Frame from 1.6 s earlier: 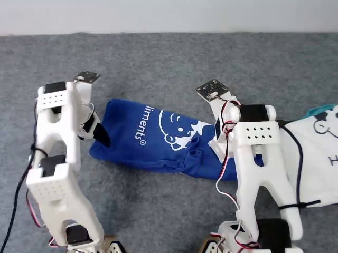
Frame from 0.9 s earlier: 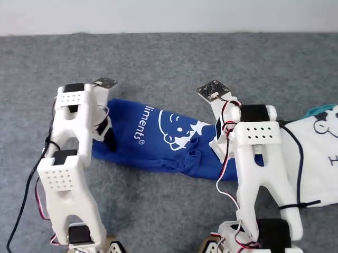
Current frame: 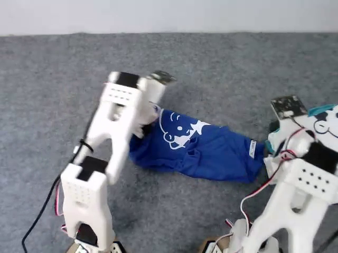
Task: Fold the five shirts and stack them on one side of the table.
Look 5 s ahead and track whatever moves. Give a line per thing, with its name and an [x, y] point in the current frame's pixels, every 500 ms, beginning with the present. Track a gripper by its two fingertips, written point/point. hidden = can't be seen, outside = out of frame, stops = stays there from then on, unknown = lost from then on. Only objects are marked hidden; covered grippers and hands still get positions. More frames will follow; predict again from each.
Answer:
blue printed shirt: [193, 145] [204, 149] [214, 154] [223, 157] [226, 157] [229, 159] [230, 159] [231, 161] [231, 163] [228, 161] [219, 149]
left gripper: [144, 137]/[139, 136] [181, 151]/[177, 149] [218, 164]/[214, 162] [248, 176]/[246, 173] [255, 180]/[253, 176] [259, 187]/[256, 178] [255, 185]/[252, 171] [248, 158]/[237, 150] [239, 134]/[222, 133] [219, 146]/[208, 142] [203, 131]/[191, 128]
right gripper: [277, 178]/[292, 178] outside outside outside outside outside outside outside [289, 182]/[305, 184] [302, 191]/[316, 195] [282, 176]/[298, 178]

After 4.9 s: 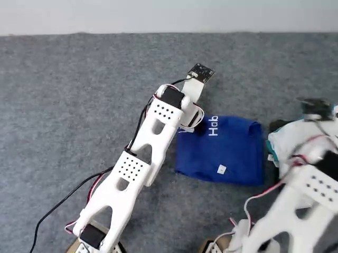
blue printed shirt: [219, 149] [219, 149] [219, 149] [219, 149] [219, 149] [220, 149] [221, 149] [222, 143] [247, 116] [271, 127] [294, 148]
left gripper: [201, 134]/[190, 131] [212, 116]/[194, 115] [223, 97]/[198, 100] stops
right gripper: [285, 178]/[301, 180] [267, 169]/[287, 169] [249, 161]/[272, 158] [244, 157]/[266, 152] [248, 158]/[269, 155] [249, 159]/[261, 158] [250, 158]/[257, 157] [250, 146]/[256, 145] [273, 116]/[279, 116] outside outside

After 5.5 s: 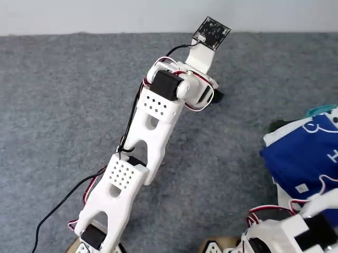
left gripper: [223, 97]/[198, 101] [200, 122]/[178, 118] [180, 143]/[161, 134] [177, 154]/[156, 143] [174, 161]/[153, 149] stops
right gripper: outside outside [285, 161]/[300, 162] [254, 190]/[269, 184] [235, 207]/[250, 197] stops

